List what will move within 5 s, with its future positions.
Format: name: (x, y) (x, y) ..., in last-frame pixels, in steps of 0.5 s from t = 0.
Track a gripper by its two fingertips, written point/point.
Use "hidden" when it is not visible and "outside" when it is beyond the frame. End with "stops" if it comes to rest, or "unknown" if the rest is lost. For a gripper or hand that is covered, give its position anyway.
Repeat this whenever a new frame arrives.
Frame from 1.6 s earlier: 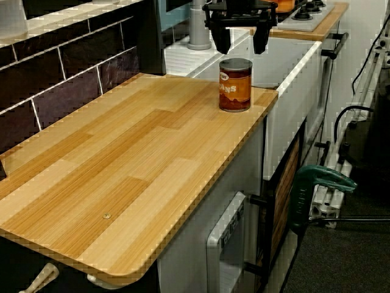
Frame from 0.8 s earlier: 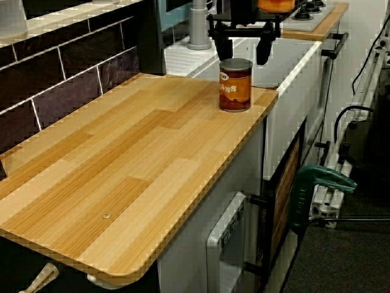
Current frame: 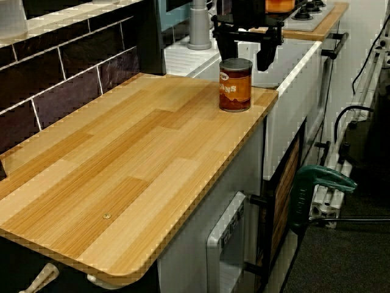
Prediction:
orange can of beans: (235, 85) (217, 91) (199, 98) (182, 106) (167, 115) (154, 123) stops
black robot gripper: (230, 66)/(262, 70) (211, 73)/(243, 79) (191, 80)/(224, 87) (173, 86)/(207, 94) (156, 93)/(192, 99) (140, 94)/(178, 99) (133, 78)/(172, 79) (132, 72)/(174, 70) (135, 74)/(179, 69) (137, 76)/(184, 69) (138, 80)/(184, 75)

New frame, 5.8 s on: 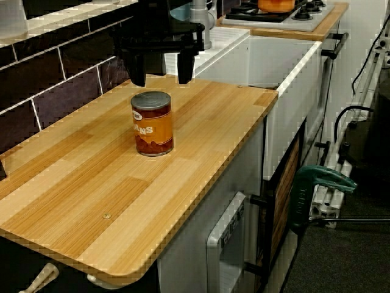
orange can of beans: (152, 123) (152, 124) (152, 125) (147, 132) (138, 141) (129, 151) (121, 161) stops
black robot gripper: (140, 86)/(184, 84) (137, 97)/(181, 97) (135, 108)/(179, 111) (130, 115)/(175, 116) (125, 118)/(171, 116) (120, 122)/(166, 116) (115, 125)/(161, 116) (88, 129)/(137, 112) (62, 133)/(113, 109) (58, 157)/(110, 132) (54, 180)/(106, 155)

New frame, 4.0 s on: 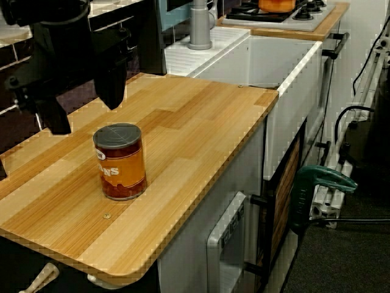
orange can of beans: (121, 161) (121, 161) (121, 161) (122, 161) (139, 149) (159, 134) (175, 122) (183, 115) (193, 105) (202, 95) (210, 88)
black robot gripper: (62, 133)/(113, 109) (58, 157)/(110, 132) (54, 180)/(106, 155) (51, 203)/(103, 178) (72, 187)/(119, 163) (99, 161)/(141, 139) (121, 143)/(157, 122) (134, 137)/(167, 115) (148, 127)/(178, 106) (161, 115)/(189, 97) (167, 105)/(195, 89)

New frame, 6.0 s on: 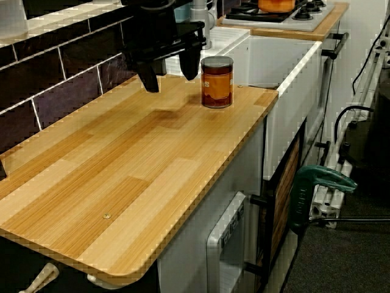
orange can of beans: (217, 82) (217, 82) (217, 82) (217, 82) (217, 82) (215, 83) (207, 91) (200, 99) (177, 113) (150, 128) (132, 140)
black robot gripper: (153, 92)/(190, 79) (166, 71)/(204, 62) (178, 51)/(218, 44) (189, 49)/(229, 44) (198, 58)/(237, 55) (204, 67)/(242, 67) (197, 75)/(234, 78) (190, 83)/(226, 89) (166, 92)/(203, 99) (138, 101)/(175, 110) (120, 105)/(161, 109)

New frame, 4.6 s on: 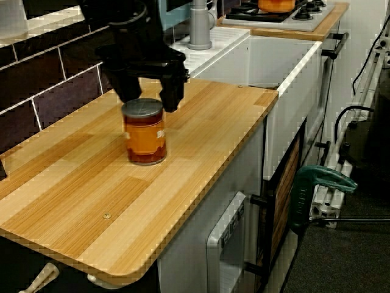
orange can of beans: (144, 131) (129, 142) (113, 153) (107, 157) (107, 157) (107, 157) (107, 157) (107, 157) (107, 157) (107, 154) (108, 140)
black robot gripper: (132, 103)/(170, 112) (117, 105)/(159, 108) (102, 108)/(148, 105) (82, 100)/(135, 90) (60, 116)/(114, 96) (50, 137)/(104, 109) (82, 142)/(137, 119) (96, 154)/(151, 134) (98, 169)/(153, 153) (99, 178)/(153, 164) (96, 161)/(145, 146)

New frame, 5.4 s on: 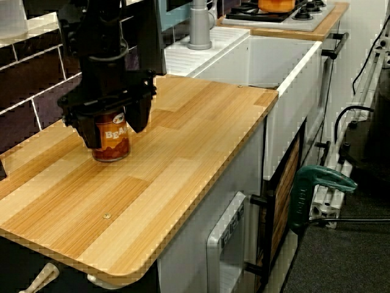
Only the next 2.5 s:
orange can of beans: (108, 129) (110, 125) (112, 120) (114, 117) stops
black robot gripper: (94, 148)/(138, 132) (89, 141)/(134, 128) (84, 134)/(130, 124) (81, 129)/(126, 121) (83, 132)/(128, 124) (85, 135)/(129, 128)

